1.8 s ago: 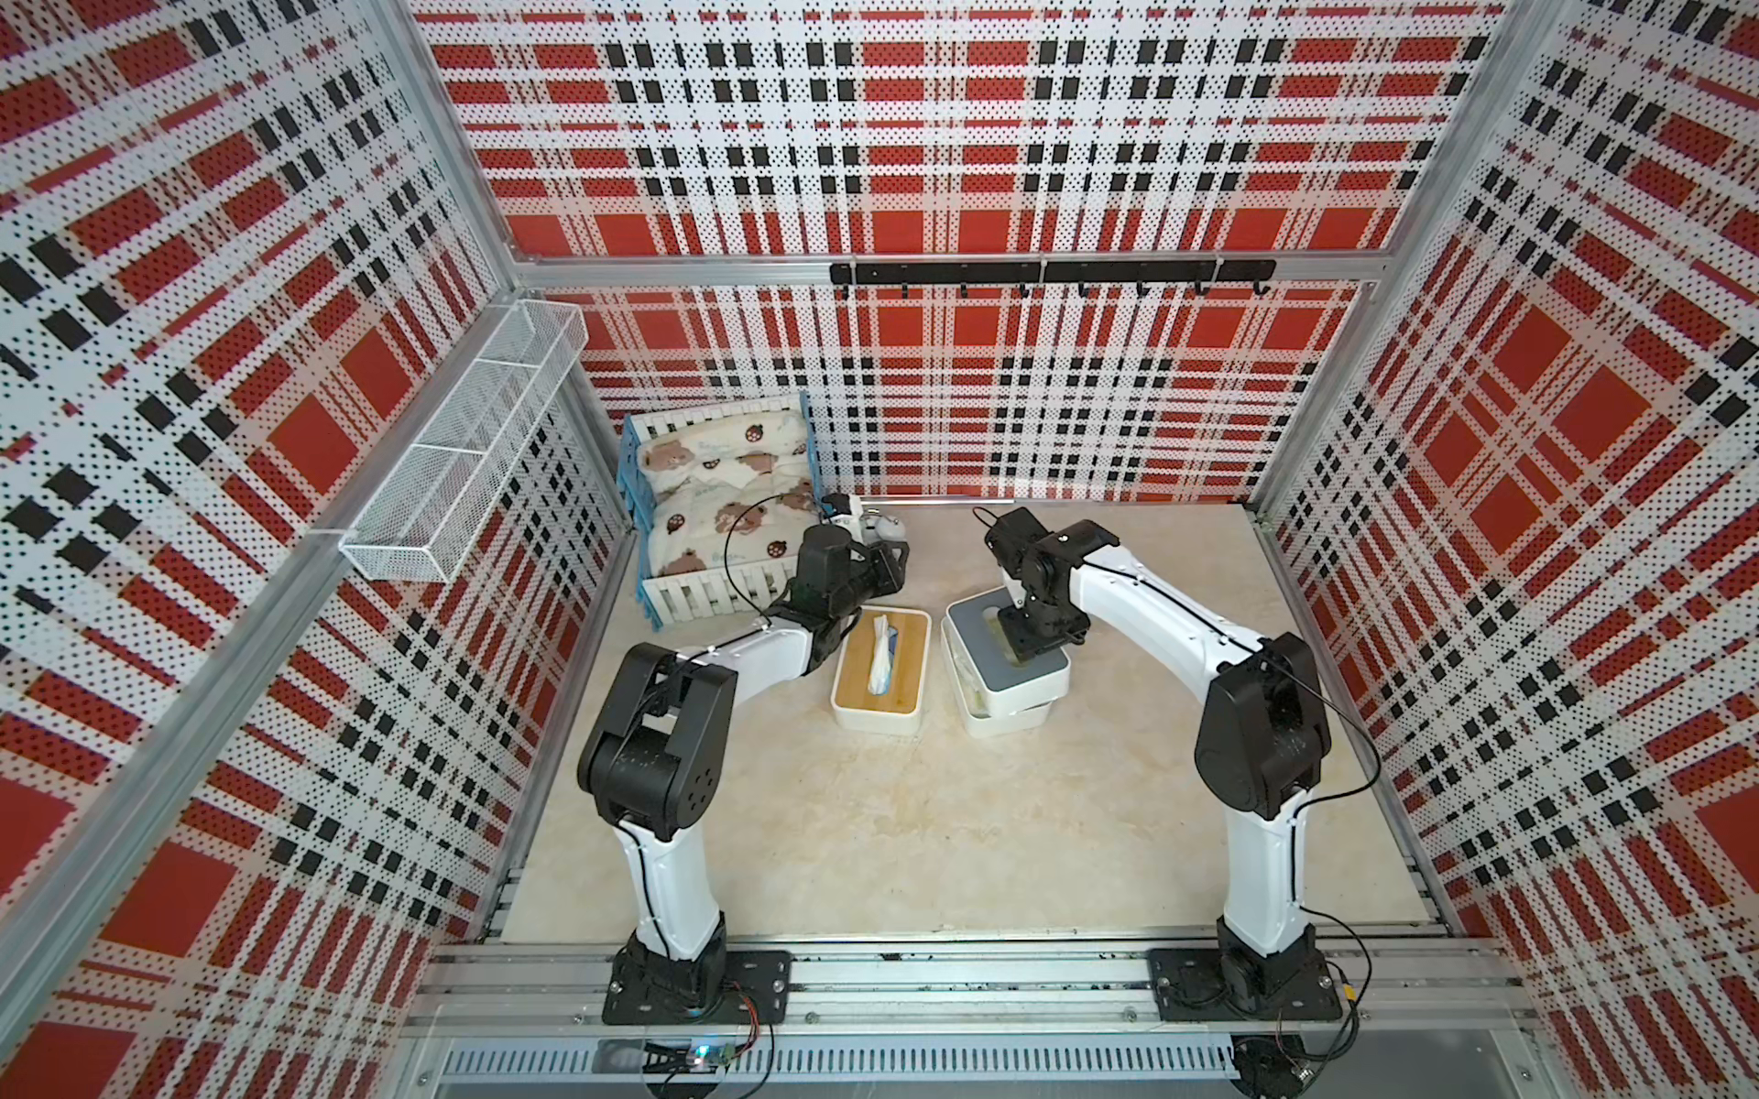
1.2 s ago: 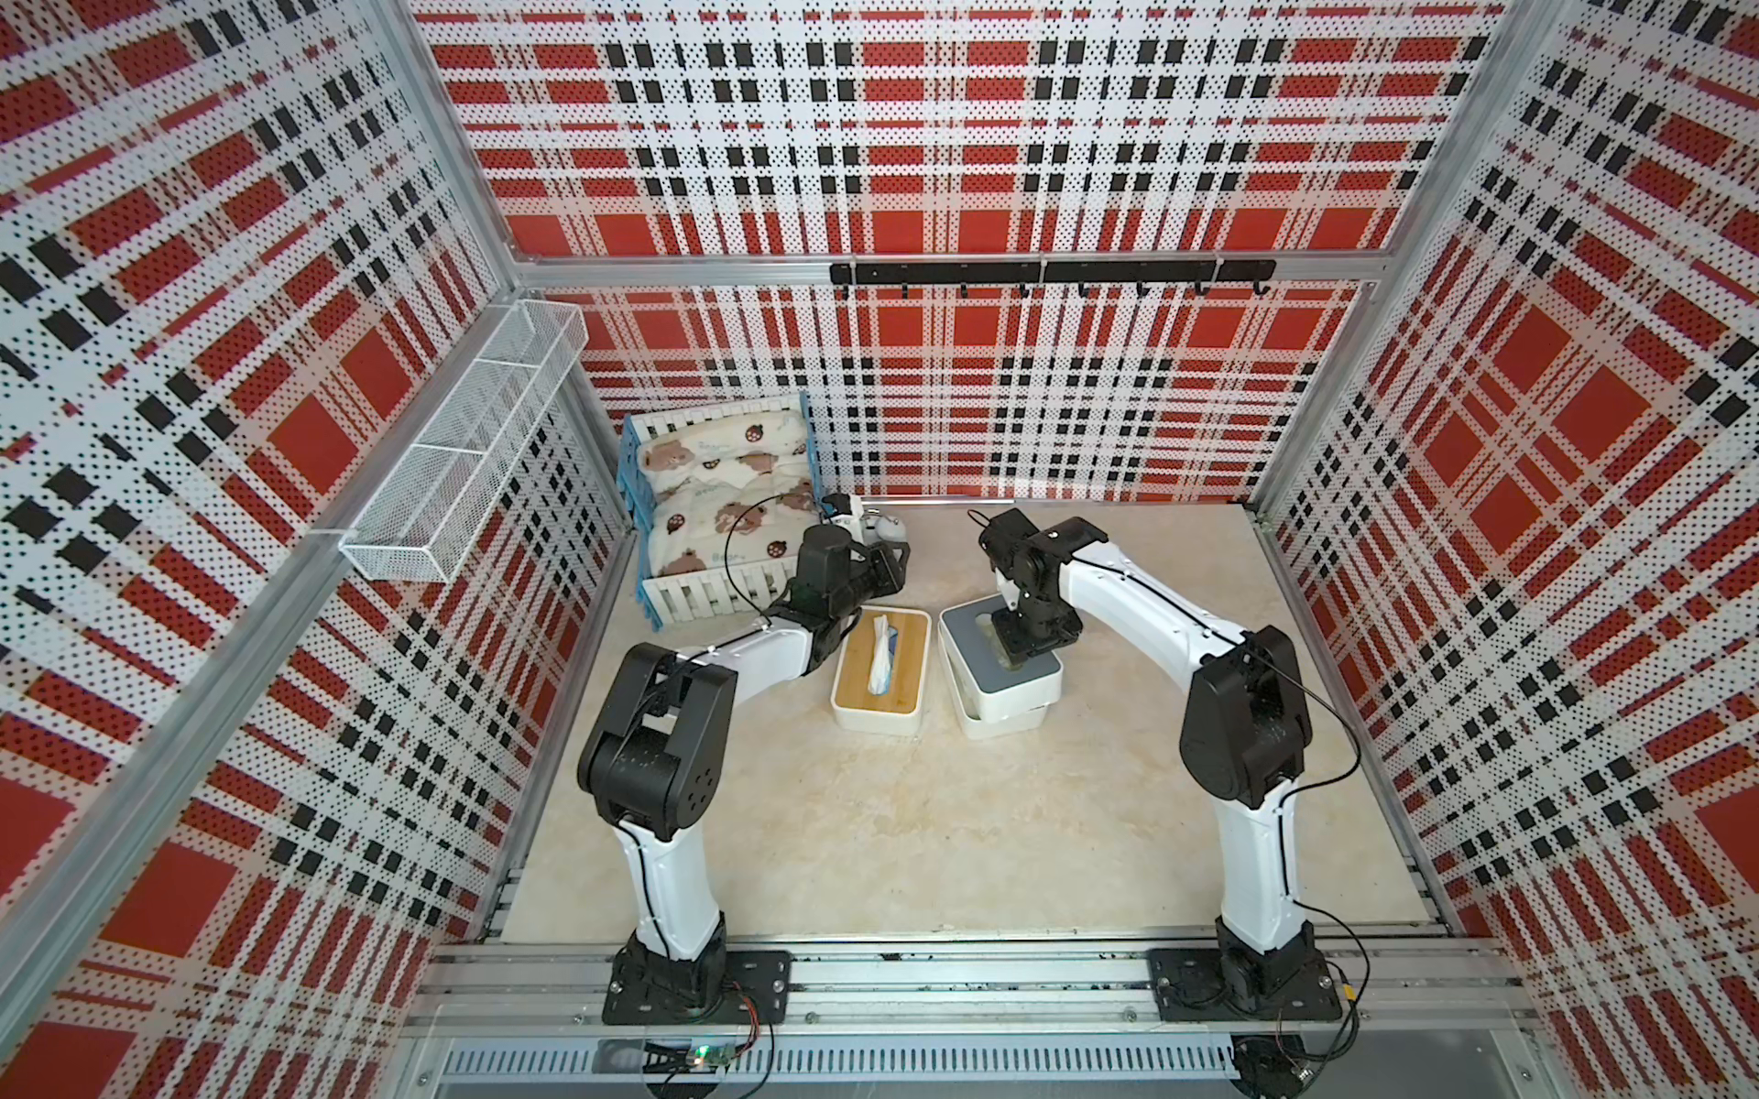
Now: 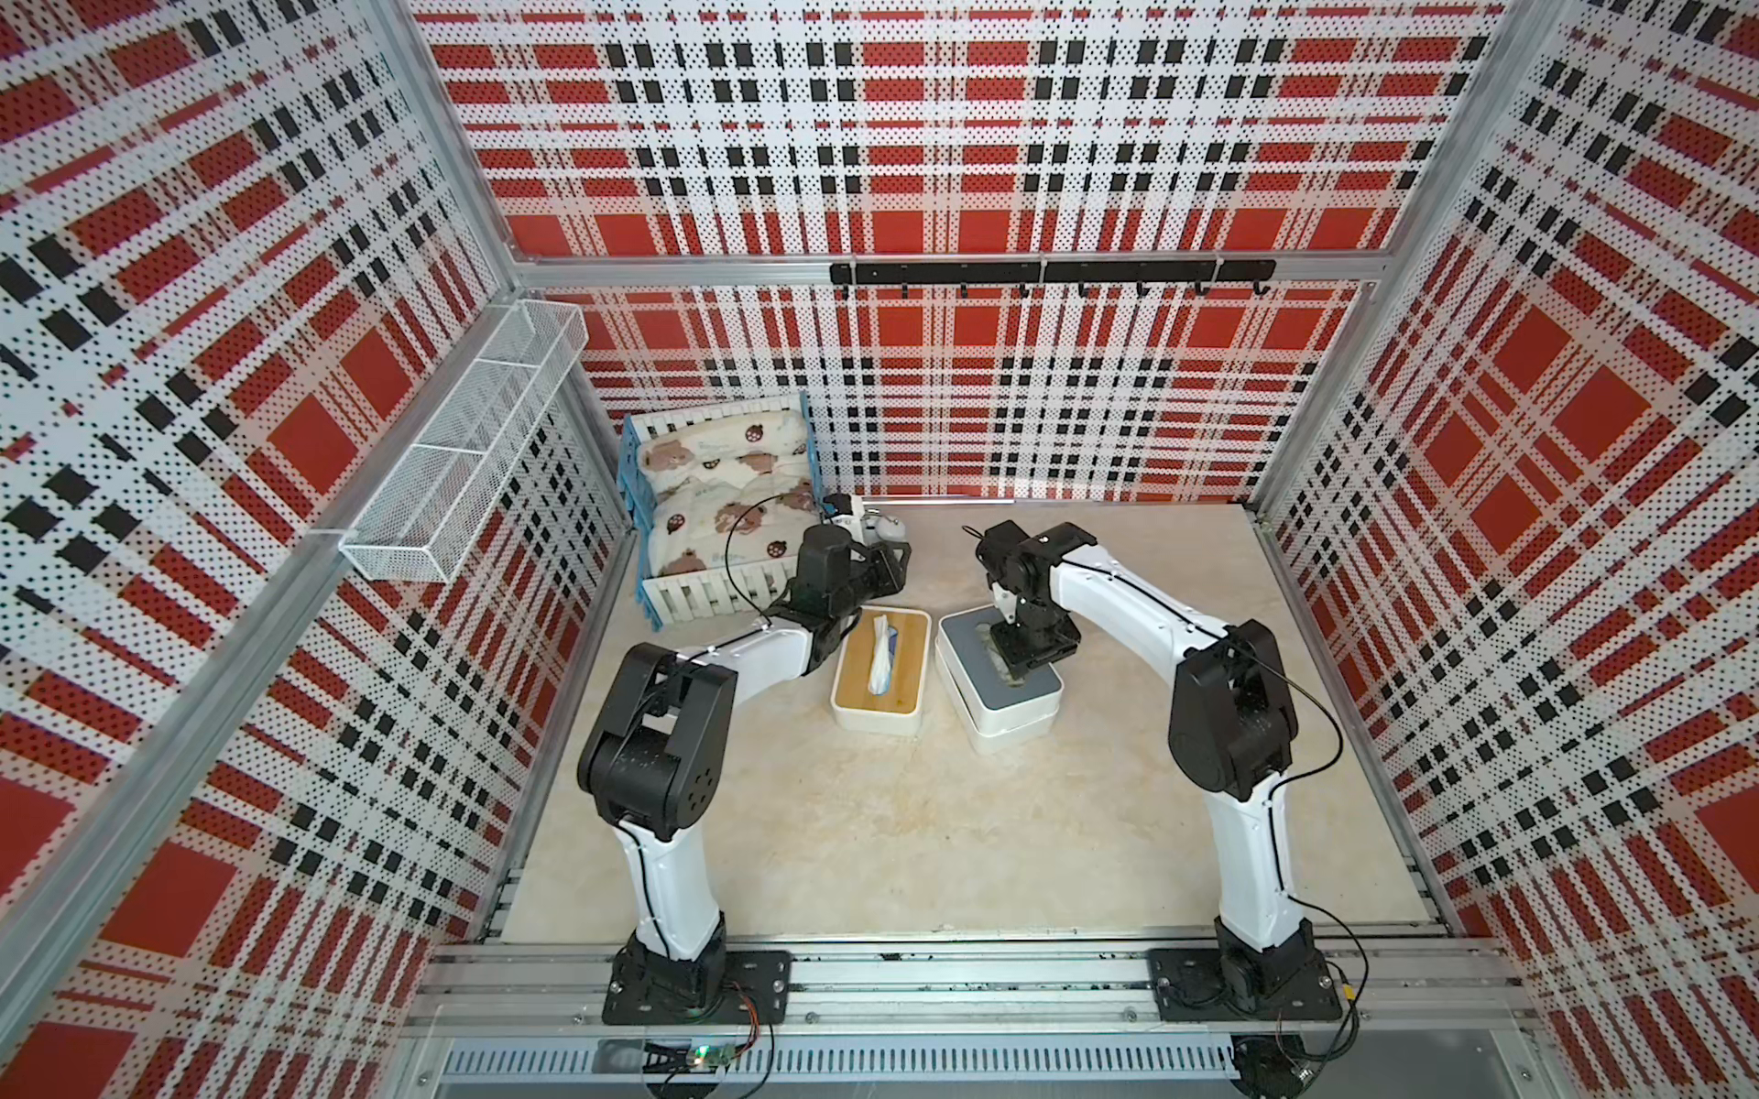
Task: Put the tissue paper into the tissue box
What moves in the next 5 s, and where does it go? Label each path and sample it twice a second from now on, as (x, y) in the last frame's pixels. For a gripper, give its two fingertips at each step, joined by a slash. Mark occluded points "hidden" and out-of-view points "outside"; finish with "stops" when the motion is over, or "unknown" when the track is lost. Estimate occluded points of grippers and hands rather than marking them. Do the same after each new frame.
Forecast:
robot's left gripper: (890, 551)/(908, 547) (892, 552)/(909, 547) (897, 552)/(915, 548) (928, 549)/(945, 546) (942, 565)/(956, 563) (949, 575)/(962, 573) (952, 576)/(965, 575) (952, 576)/(964, 575) (951, 578)/(964, 576) (954, 582)/(965, 581) (970, 582)/(975, 582)
robot's right gripper: (1015, 677)/(1044, 665) (1020, 673)/(1049, 662) (1030, 665)/(1060, 655) (1031, 660)/(1061, 651) (1029, 659)/(1058, 651) (1033, 654)/(1063, 644) (1037, 663)/(1066, 653) (1035, 667)/(1065, 657) (1029, 651)/(1067, 638) (1058, 662)/(1090, 655) (1058, 704)/(1083, 702)

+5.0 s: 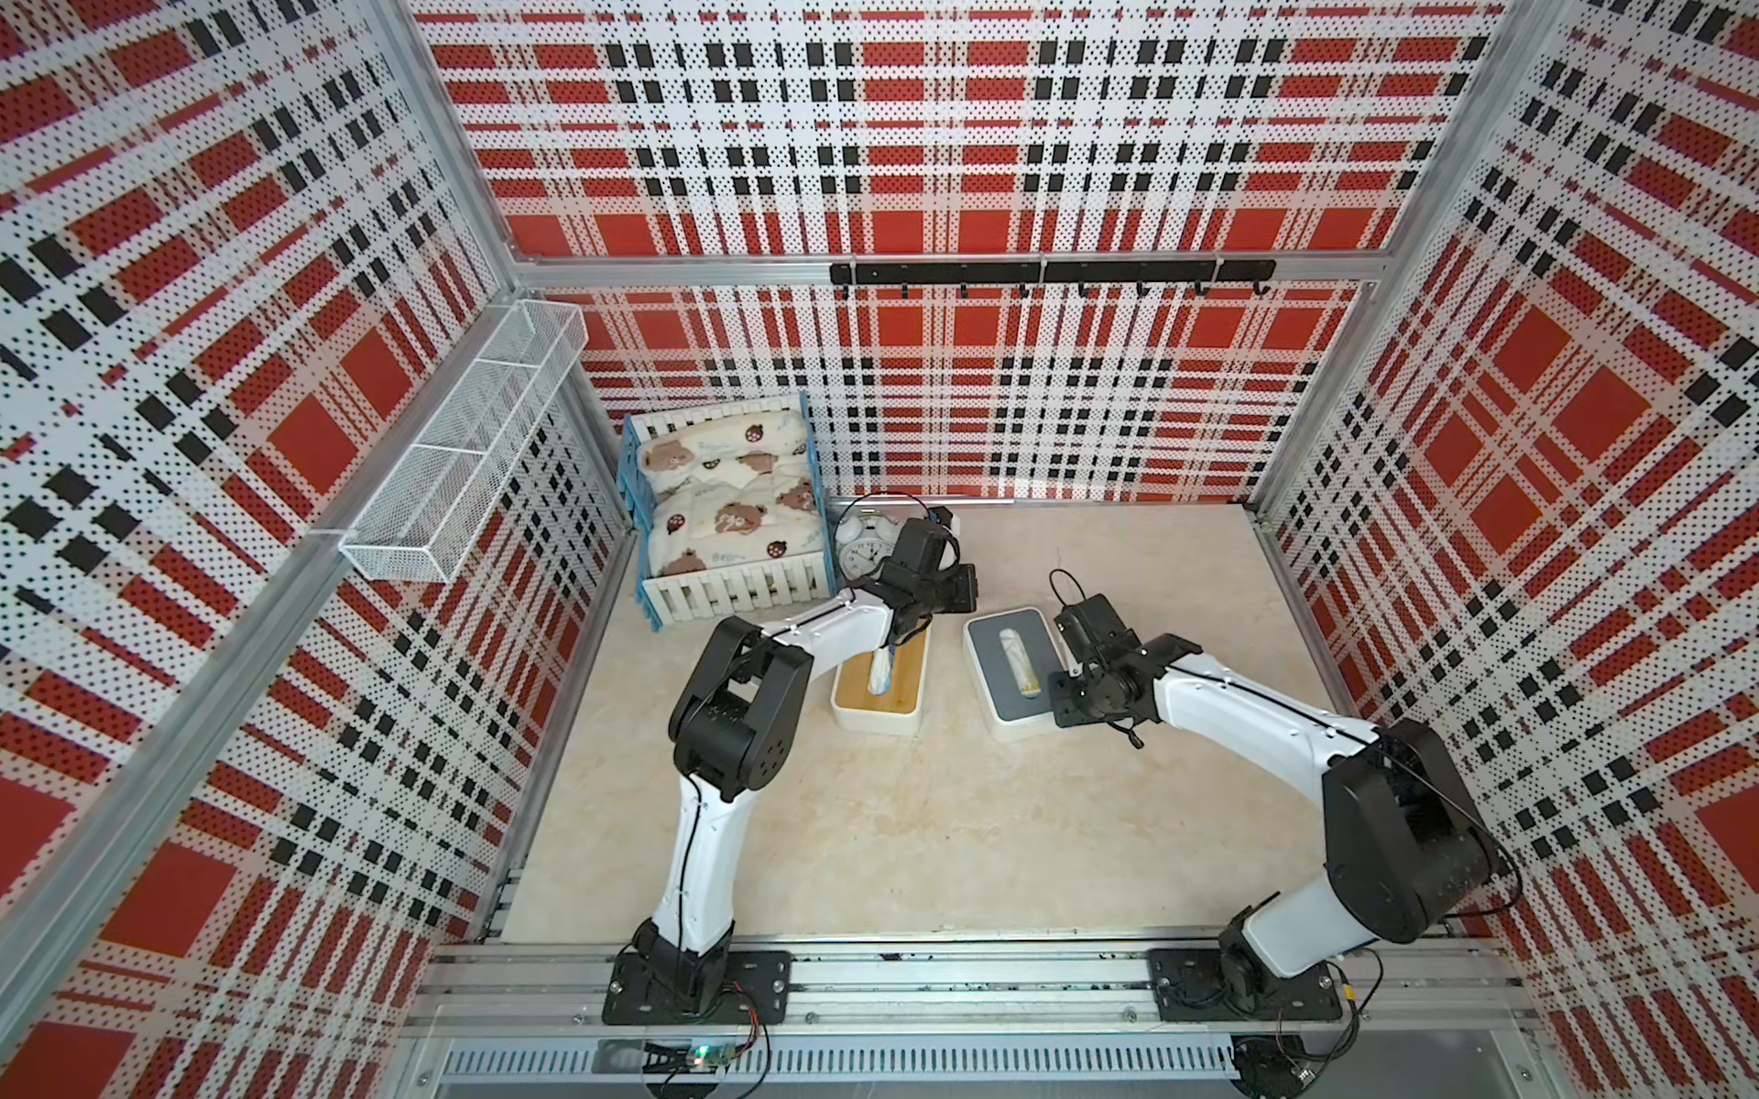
robot's left gripper: (970, 582)/(974, 582) (971, 588)/(975, 588) (961, 585)/(966, 585) (946, 595)/(951, 595) (932, 607)/(945, 606) (956, 617)/(968, 616) (956, 623)/(967, 621) (962, 630)/(972, 628) (967, 630)/(975, 628) (967, 629)/(975, 628) (904, 577)/(911, 576)
robot's right gripper: (1058, 704)/(1083, 702) (1042, 706)/(1063, 706) (1054, 620)/(1077, 621) (1043, 626)/(1070, 629) (1033, 616)/(1069, 618) (1028, 615)/(1055, 615) (1031, 635)/(1056, 635) (1029, 648)/(1053, 647) (1034, 651)/(1057, 651) (1036, 646)/(1057, 646) (1002, 632)/(1024, 630)

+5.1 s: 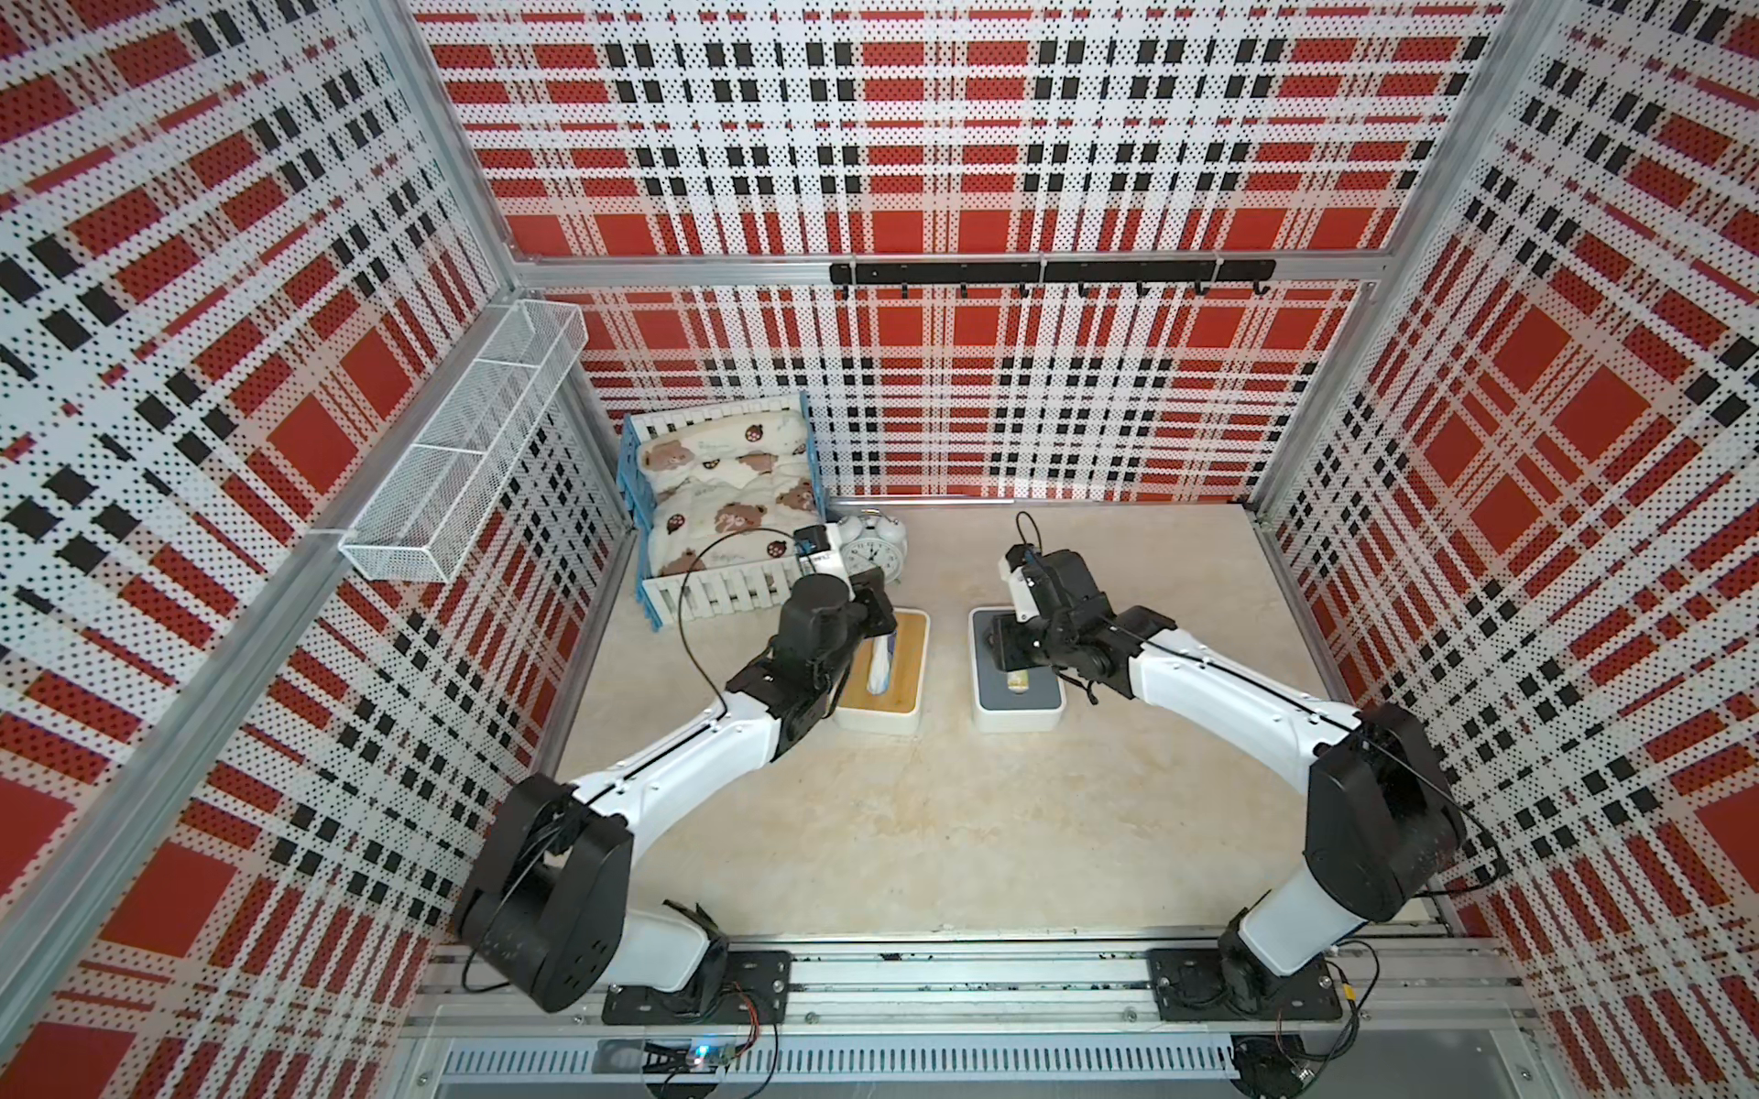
robot's left gripper: (871, 573)/(878, 571) (787, 630)/(792, 628) (810, 643)/(815, 640) (827, 650)/(832, 648) stops
robot's right gripper: (981, 641)/(1003, 637) (867, 666)/(889, 658) (867, 676)/(892, 668) (866, 681)/(887, 673) (866, 674)/(880, 668) (884, 675)/(885, 675) (894, 670)/(895, 670) (892, 666)/(893, 666) (896, 659)/(896, 659) (891, 656)/(909, 659) (920, 631)/(951, 630)

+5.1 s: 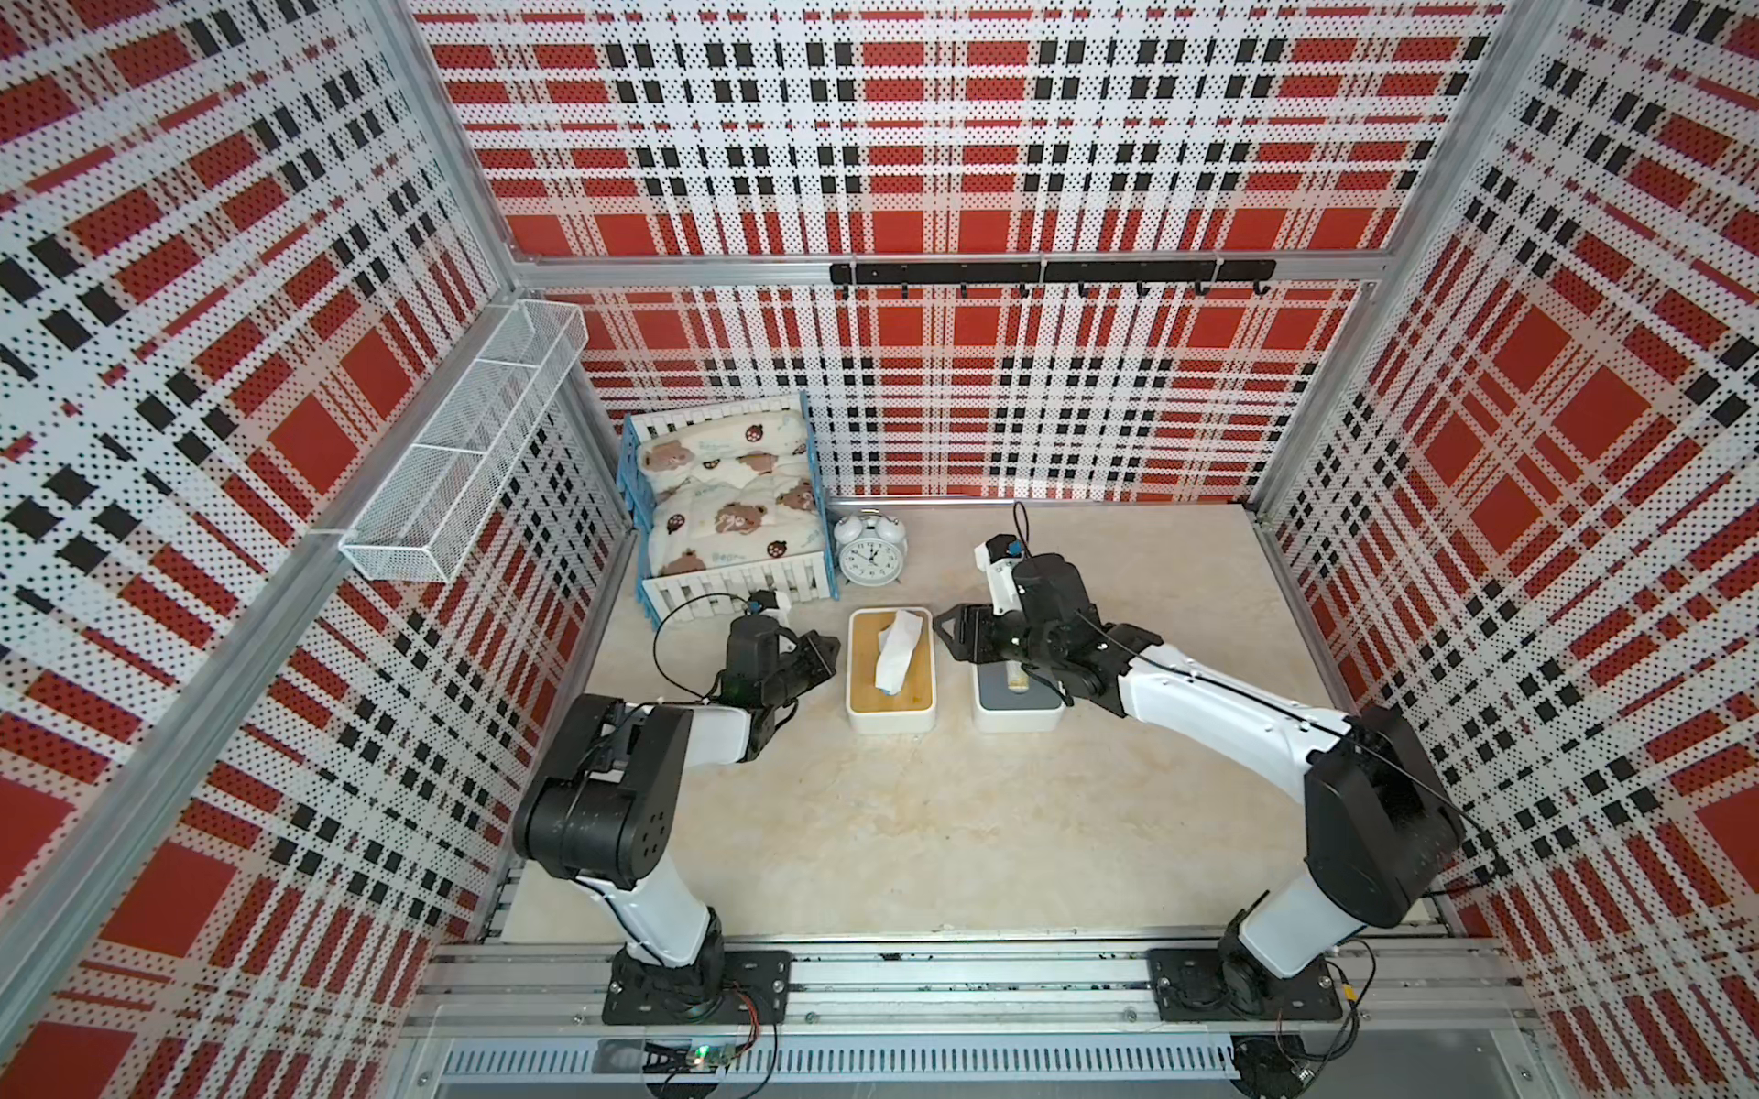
tissue box with wooden lid: (890, 668) (896, 668) (907, 665) (935, 663) stops
white tissue paper: (899, 651) (901, 651) (913, 648) (941, 644) stops
robot's left gripper: (835, 645)/(839, 643) (868, 643)/(872, 640) (899, 643)/(903, 642) (926, 646)/(930, 645) (931, 638)/(935, 637) (875, 625)/(878, 623) stops
robot's right gripper: (937, 623)/(969, 621) (1044, 632)/(1077, 631) (1048, 649)/(1076, 647) (1043, 650)/(1068, 649) (1044, 653)/(1069, 651) (1037, 654)/(1061, 649) (1019, 653)/(1040, 647) (1023, 660)/(1034, 657) (1031, 657)/(1032, 656) (1036, 654)/(1036, 654) (1031, 634)/(1052, 629)

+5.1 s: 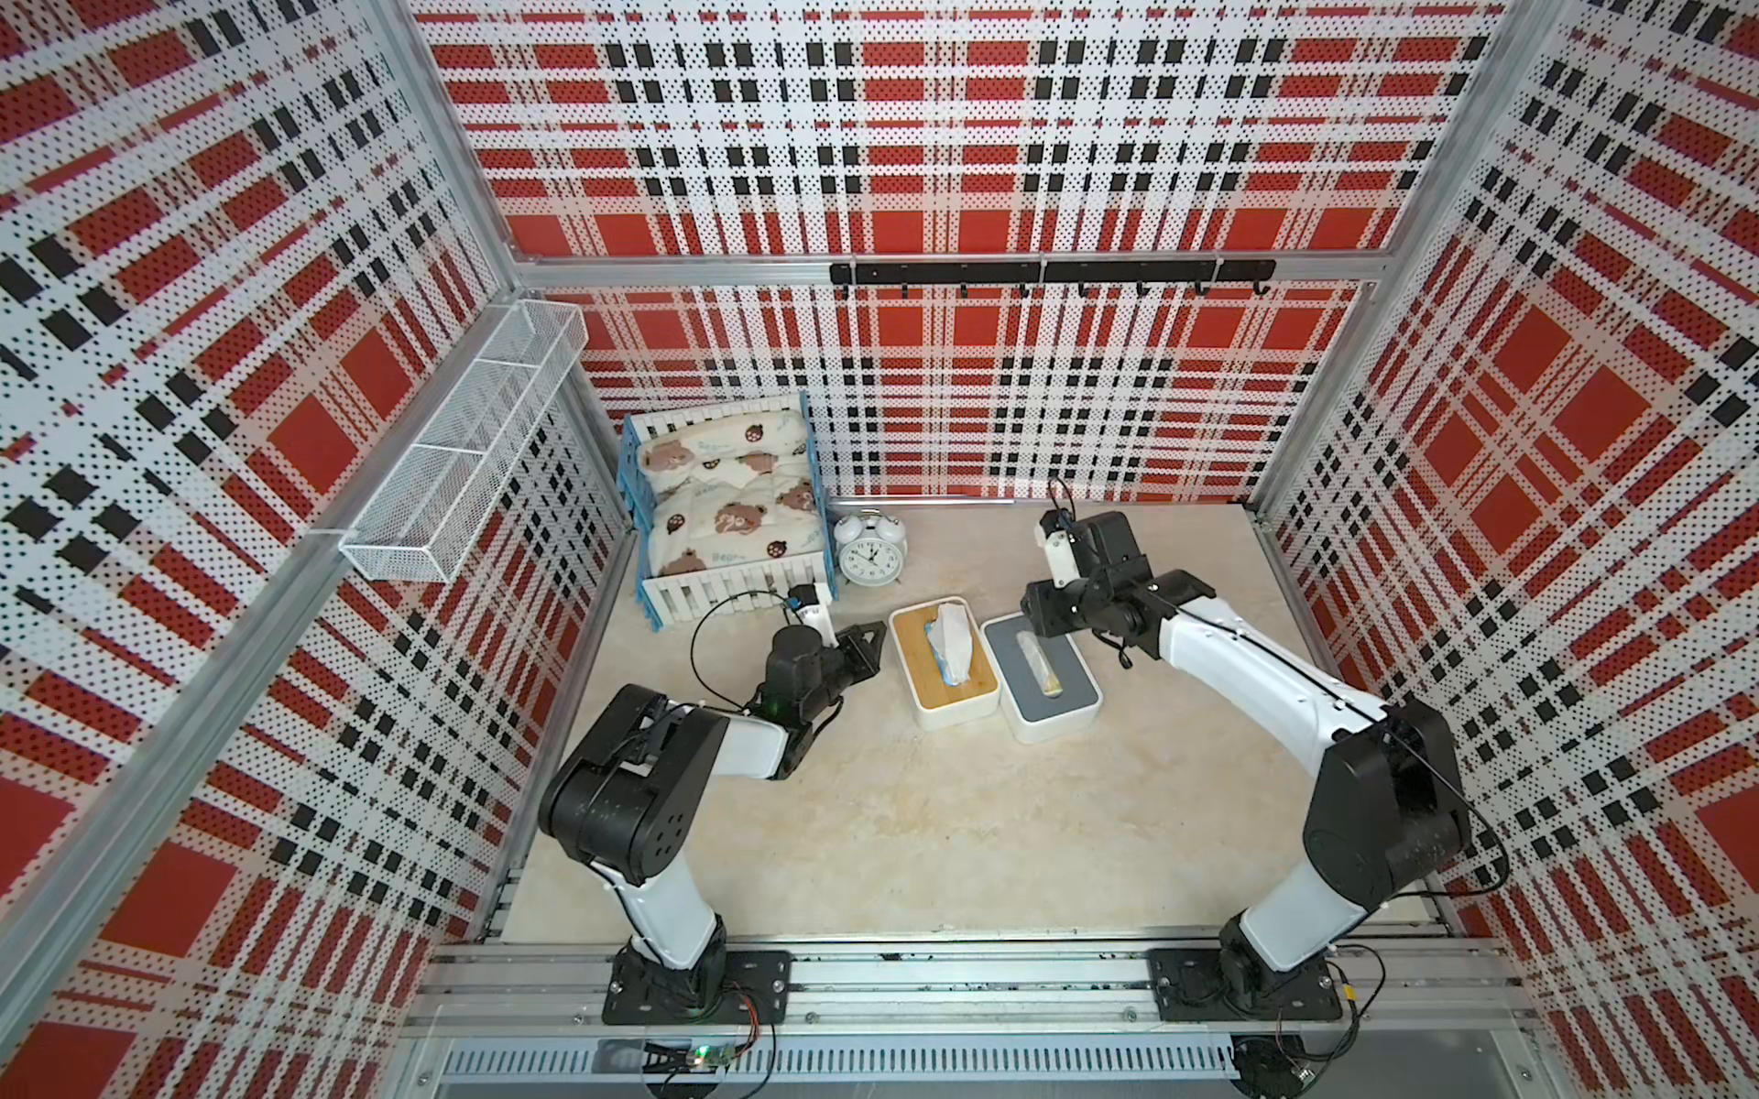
robot's right gripper: (1025, 605)/(1053, 599) (1017, 624)/(1047, 615) (1018, 651)/(1045, 641) (1022, 647)/(1030, 644) (1026, 649)/(1027, 649) (1025, 640)/(1025, 640) (1022, 636)/(1024, 636) (1023, 635)/(1024, 635) (1014, 628)/(1015, 628) (1005, 616)/(1006, 616) (1001, 615)/(1015, 614)

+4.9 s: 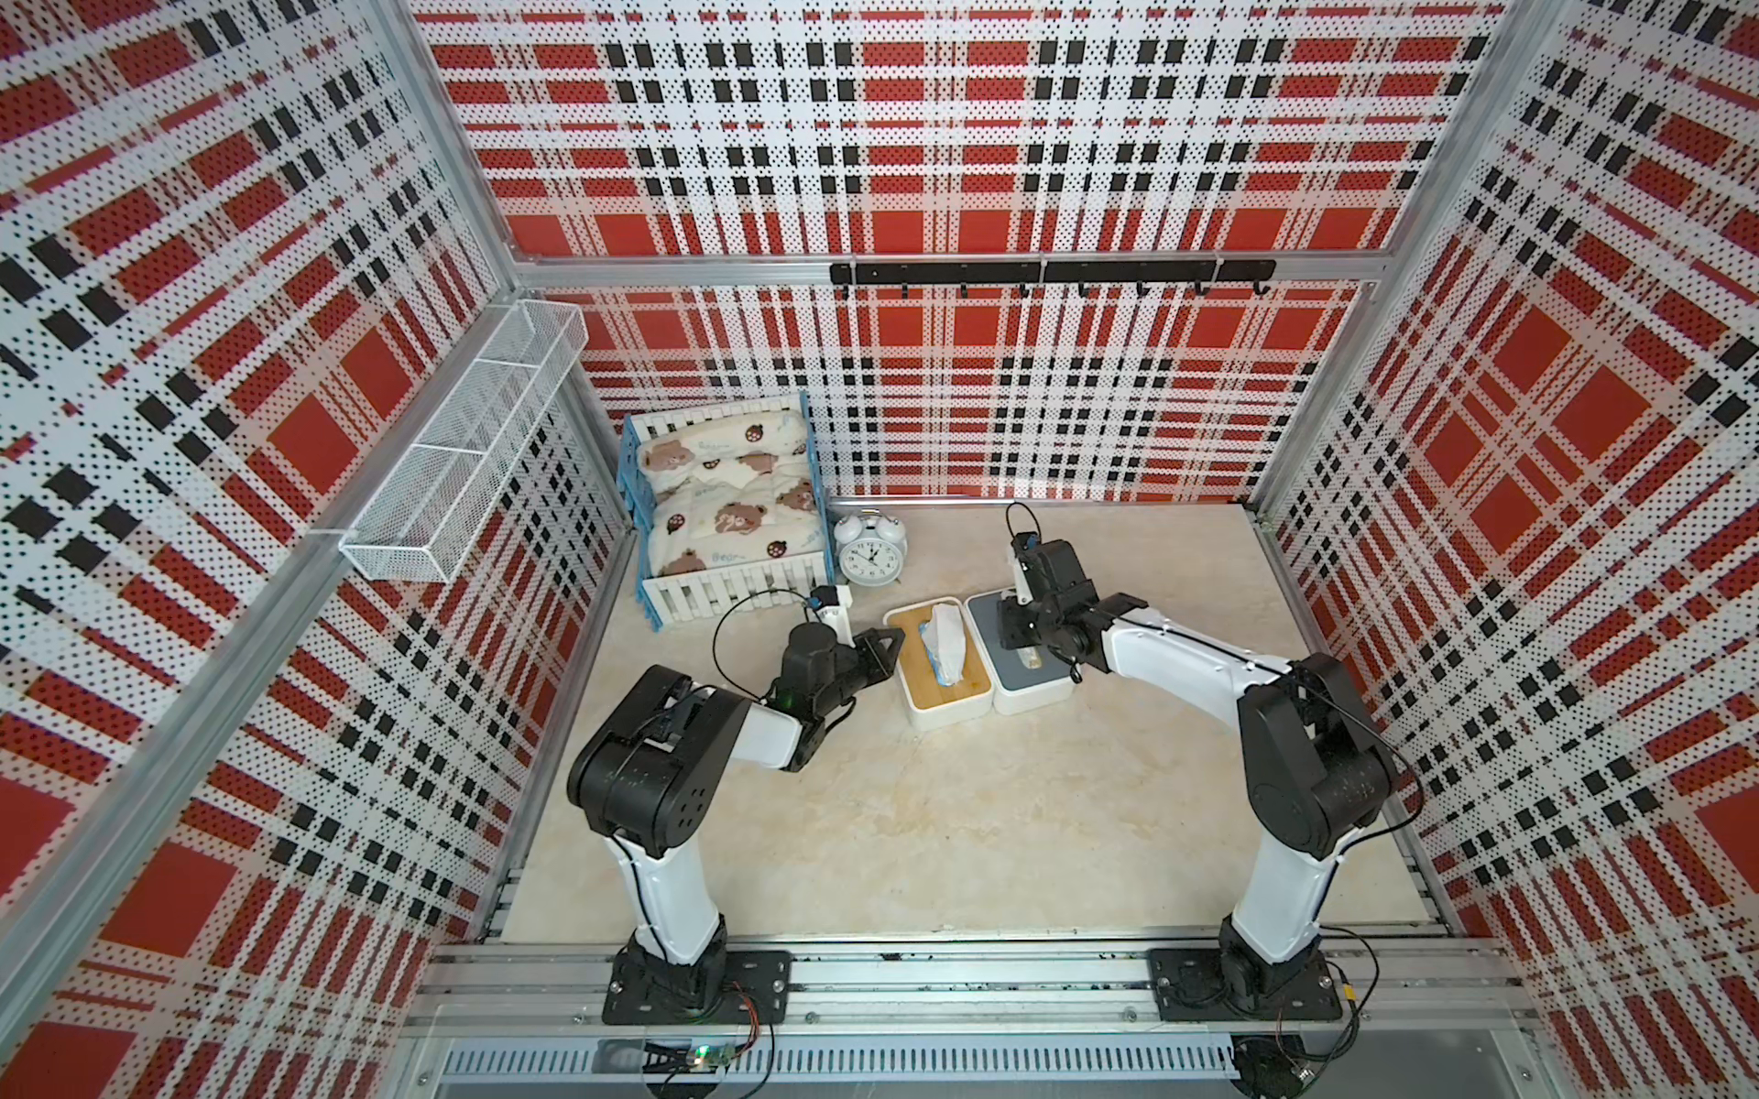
robot's left gripper: (900, 635)/(903, 634) (860, 636)/(863, 634) (862, 635)/(866, 633) (881, 620)/(885, 618) (884, 606)/(888, 604) (849, 623)/(854, 621) (832, 692)/(837, 689) (859, 698)/(864, 696) (883, 684)/(887, 682) (898, 666)/(902, 664) (847, 622)/(863, 619)
robot's right gripper: (1006, 616)/(1013, 615) (1015, 592)/(1069, 591) (1040, 618)/(1087, 626) (1029, 652)/(1067, 663) (1000, 668)/(1040, 676) (1022, 643)/(1068, 648) (1033, 584)/(1078, 592) (1033, 610)/(1078, 618) (1054, 615)/(1102, 621) (1057, 620)/(1105, 627) (1076, 620)/(1129, 623)

